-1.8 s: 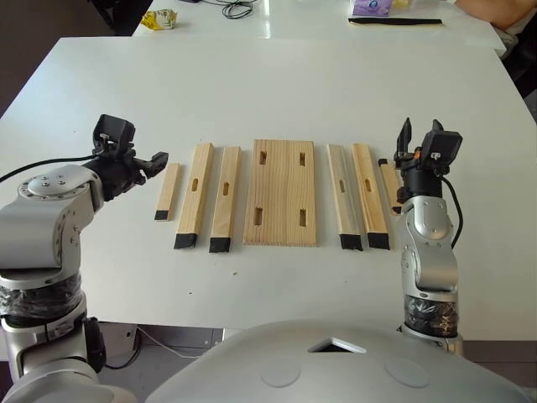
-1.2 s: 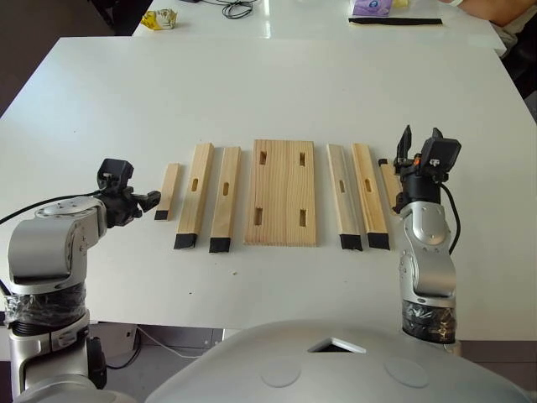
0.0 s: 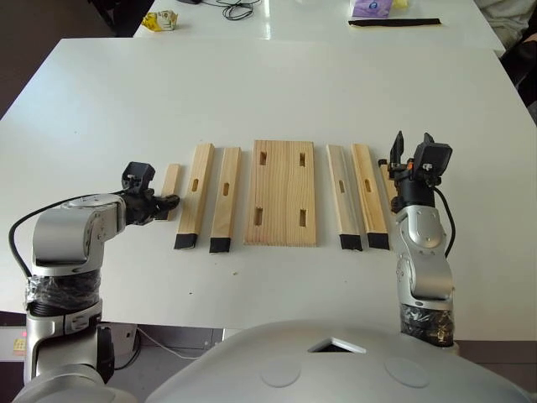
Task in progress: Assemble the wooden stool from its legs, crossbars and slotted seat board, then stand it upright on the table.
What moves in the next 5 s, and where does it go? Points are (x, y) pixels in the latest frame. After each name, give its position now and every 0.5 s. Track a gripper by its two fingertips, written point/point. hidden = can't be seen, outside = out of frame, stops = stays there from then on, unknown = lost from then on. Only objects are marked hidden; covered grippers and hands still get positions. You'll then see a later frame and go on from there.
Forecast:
short wooden crossbar: (169, 191) (170, 191) (148, 105) (265, 58) (332, 86) (348, 116) (357, 127) (358, 135) (357, 144) (376, 148) (389, 153)
left gripper: (159, 201)/(180, 198) (161, 201)/(175, 199) (140, 119)/(156, 119) (247, 80)/(264, 93) (309, 106)/(322, 126) (325, 130)/(336, 152) (332, 143)/(341, 165) (331, 150)/(341, 173) (329, 156)/(336, 181) (316, 153)/(326, 183) (305, 150)/(318, 184)
right gripper: (400, 130)/(425, 133) (398, 136)/(423, 138) (423, 117)/(450, 119) (396, 77)/(411, 62) (359, 104)/(366, 71) (348, 139)/(343, 99) (341, 155)/(332, 120) (338, 156)/(332, 132) (337, 162)/(332, 140) (360, 160)/(359, 142) (377, 161)/(378, 145)

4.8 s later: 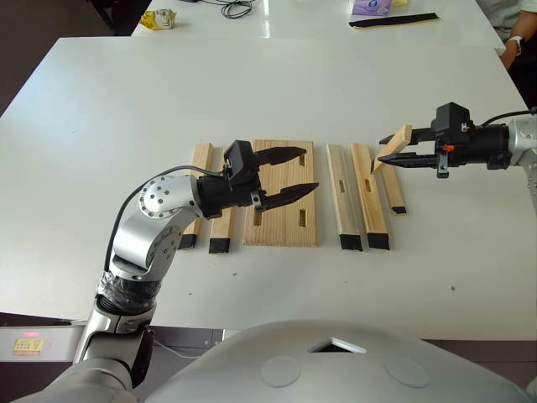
short wooden crossbar: (390, 150) (388, 158) (386, 165) (386, 171) (384, 182) (379, 176) (370, 177) stops
slotted wooden leg: (370, 196) (370, 196) (370, 196) (370, 196) (368, 205) (364, 201) stops
left gripper: (306, 150)/(319, 184) (303, 151)/(316, 183) (300, 151)/(314, 183) (299, 153)/(312, 185) (299, 154)/(312, 186) (300, 156)/(314, 188) (302, 158)/(317, 191) (302, 155)/(316, 187) (299, 149)/(314, 180) (298, 145)/(314, 175) (298, 144)/(314, 174)
right gripper: (378, 158)/(379, 142) (375, 165)/(377, 149) (373, 172)/(375, 156) (375, 178)/(376, 163) (373, 190)/(374, 174) (367, 185)/(369, 170) (354, 200)/(357, 179) (358, 198)/(362, 171) (347, 167)/(355, 134) (331, 146)/(342, 109) (328, 147)/(341, 112)

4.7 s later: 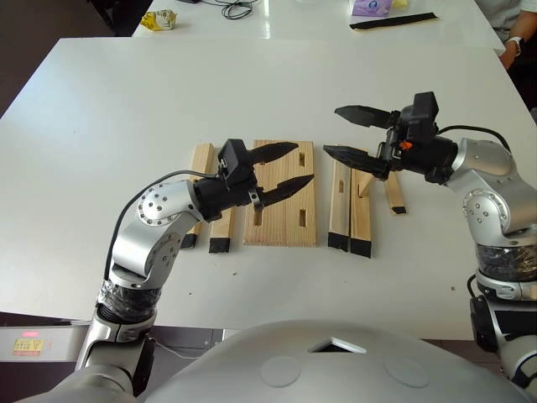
short wooden crossbar: (371, 176) (371, 176) (371, 176) (370, 176) (370, 175) (370, 175) (370, 175) (373, 175) (376, 175) (376, 174) (401, 114)
slotted wooden leg: (361, 201) (361, 200) (361, 200) (361, 200) (361, 200) (361, 200) (360, 200) (364, 199) (367, 198) (365, 196) (373, 136)
left gripper: (299, 144)/(315, 175) (297, 144)/(313, 174) (291, 142)/(308, 170) (270, 141)/(290, 166) (257, 141)/(279, 164) (257, 143)/(280, 166) (260, 145)/(281, 167) (262, 147)/(284, 169) (263, 148)/(286, 169) (258, 139)/(281, 159) (244, 119)/(268, 136)
right gripper: (323, 147)/(335, 110) (331, 148)/(346, 114) (404, 36)/(425, 14) (370, 163)/(390, 140) (353, 231)/(375, 213) (356, 218)/(380, 208) (349, 222)/(373, 212) (354, 221)/(378, 210) (361, 218)/(384, 206) (364, 217)/(385, 206) (372, 165)/(394, 155)

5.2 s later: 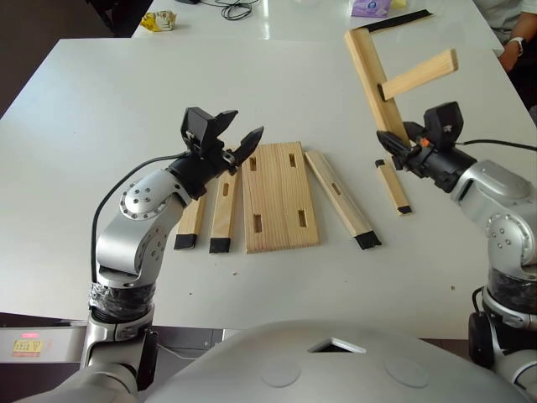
short wooden crossbar: (418, 76) (445, 13) (432, 39) (415, 58) (406, 67) (402, 71) (391, 75) (371, 88) (330, 131) (289, 174) (278, 187)
slotted wooden leg: (380, 97) (370, 55) (329, 76) (312, 99) (304, 110) (298, 116) (290, 114) (278, 116) (251, 149) (224, 182) (216, 194)
left gripper: (238, 111)/(263, 127) (282, 92)/(300, 118) (304, 90)/(316, 116) (313, 90)/(324, 116) (319, 91)/(329, 115) (319, 98)/(327, 119) (313, 101)/(320, 120) (301, 105)/(307, 124) (272, 137)/(279, 161) (243, 169)/(250, 198) (235, 181)/(242, 210)
right gripper: (377, 132)/(401, 123) (375, 107)/(393, 86) (367, 147)/(378, 117) (358, 168)/(366, 136) (353, 176)/(359, 143) (351, 180)/(356, 147) (355, 192)/(358, 158) (362, 207)/(365, 170) (370, 208)/(380, 174) (378, 210)/(395, 177) (379, 210)/(399, 178)

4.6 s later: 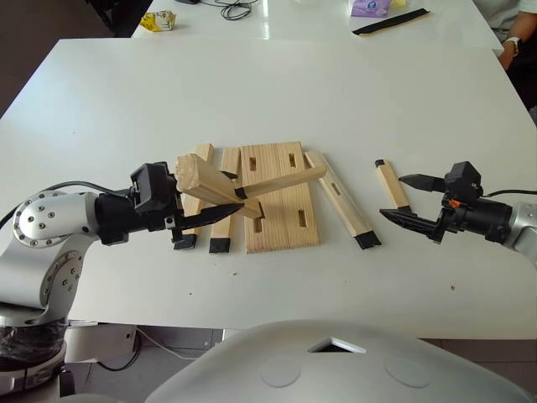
short wooden crossbar: (280, 182) (278, 188) (276, 194) (274, 201) (270, 201) (268, 203) (274, 210) (280, 206) (279, 185) (280, 189) (280, 192)
slotted wooden leg: (218, 188) (215, 195) (213, 202) (210, 209) (207, 207) (206, 206) (213, 210) (222, 206) (227, 186) (226, 192) (224, 198)
slotted wooden seat board: (278, 198) (278, 198) (279, 197) (279, 196) (274, 198) (270, 200) (273, 202) (276, 199) (274, 189) stops
left gripper: (237, 175)/(244, 205) (235, 182)/(241, 211) (232, 189)/(239, 218) (230, 196)/(236, 224) (228, 195)/(233, 222) (227, 195)/(231, 222) (235, 200)/(237, 227) (242, 196)/(244, 222) (243, 178)/(248, 201) (220, 182)/(230, 205) (196, 186)/(213, 209)
right gripper: (379, 210)/(399, 178) (380, 210)/(399, 178) (380, 209)/(400, 177) (380, 209)/(400, 177) (378, 209)/(399, 178) (376, 208)/(397, 178) (374, 205)/(394, 174) (370, 203)/(390, 172) (367, 205)/(385, 173) (375, 206)/(397, 176) (383, 207)/(408, 179)

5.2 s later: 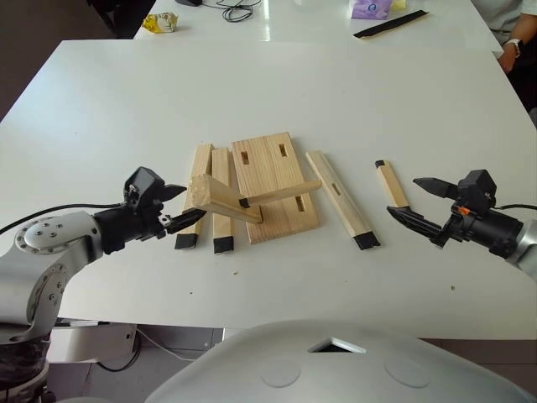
slotted wooden leg: (194, 196) (194, 196) (190, 193) (187, 190) (198, 154) (233, 65) (282, 23) (342, 52) (360, 61) (363, 65) (368, 71)
left gripper: (187, 188)/(206, 211) (185, 201)/(208, 212) (179, 204)/(201, 210) (174, 207)/(195, 209) (186, 167)/(207, 169) (225, 63)/(247, 73) (259, 28)/(282, 52) (285, 87)/(301, 118) (293, 103)/(307, 135) (293, 108)/(306, 140) (295, 114)/(306, 146)
right gripper: (387, 207)/(413, 180) (383, 206)/(409, 178) (381, 202)/(407, 175) (379, 199)/(404, 172) (382, 178)/(404, 152) (390, 131)/(409, 105) (385, 97)/(395, 63) (359, 90)/(358, 50) (354, 86)/(344, 49) (348, 87)/(341, 57) (343, 94)/(339, 68)

